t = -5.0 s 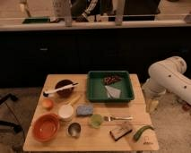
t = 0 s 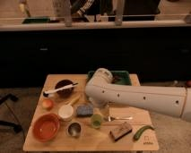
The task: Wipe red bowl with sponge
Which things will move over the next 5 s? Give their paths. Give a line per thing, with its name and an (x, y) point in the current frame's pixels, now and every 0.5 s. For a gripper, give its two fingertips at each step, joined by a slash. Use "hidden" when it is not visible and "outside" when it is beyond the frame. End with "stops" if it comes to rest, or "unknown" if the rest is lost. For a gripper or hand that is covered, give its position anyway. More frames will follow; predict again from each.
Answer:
robot's right gripper: (105, 116)/(90, 100) (98, 116)/(84, 103) (89, 113)/(83, 108) (81, 110)/(79, 109) (84, 114)/(75, 103) (85, 116)/(73, 99) (85, 117)/(74, 100) (83, 116)/(74, 100) (84, 118)/(78, 100) (88, 119)/(84, 101) (86, 119)/(81, 103)

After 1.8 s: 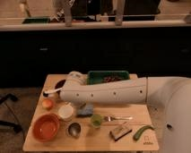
blue sponge: (85, 110) (85, 110) (85, 110) (85, 110) (85, 110) (85, 110) (85, 110) (84, 110) (83, 109) (82, 108) (81, 107)
robot's right gripper: (83, 112)/(77, 106) (85, 116)/(73, 99) (85, 116)/(75, 99) (84, 117)/(74, 100) (83, 117)/(75, 99) (87, 119)/(83, 101) (88, 119)/(84, 102) (87, 118)/(83, 104) (87, 113)/(86, 108) (88, 112)/(86, 108) (85, 110)/(84, 108)

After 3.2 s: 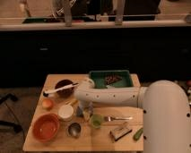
blue sponge: (85, 110) (84, 110) (82, 109) (81, 108) (80, 107) (79, 106) (78, 105) (77, 105) (75, 104) (74, 103) (73, 102)
white cup: (66, 113) (66, 113) (65, 113) (65, 113) (64, 113) (64, 113) (63, 113) (63, 113) stops
robot's right gripper: (86, 119)/(81, 103) (89, 116)/(86, 106) (85, 114)/(84, 108) (87, 112)/(86, 107) (86, 110)/(85, 106) (84, 109)/(84, 105) (84, 109)/(83, 103) (82, 105)/(82, 102) (81, 104)/(81, 102) (79, 103)/(78, 101) (77, 103)/(77, 101)

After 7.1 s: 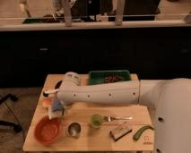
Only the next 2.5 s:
blue sponge: (59, 105) (61, 102) (55, 107) (46, 120) (37, 134) (37, 138)
robot's right gripper: (65, 104)/(64, 102) (66, 101)/(65, 99) (61, 103)/(60, 100) (52, 117)/(51, 115) (43, 131)/(42, 129) (43, 136)/(42, 134)

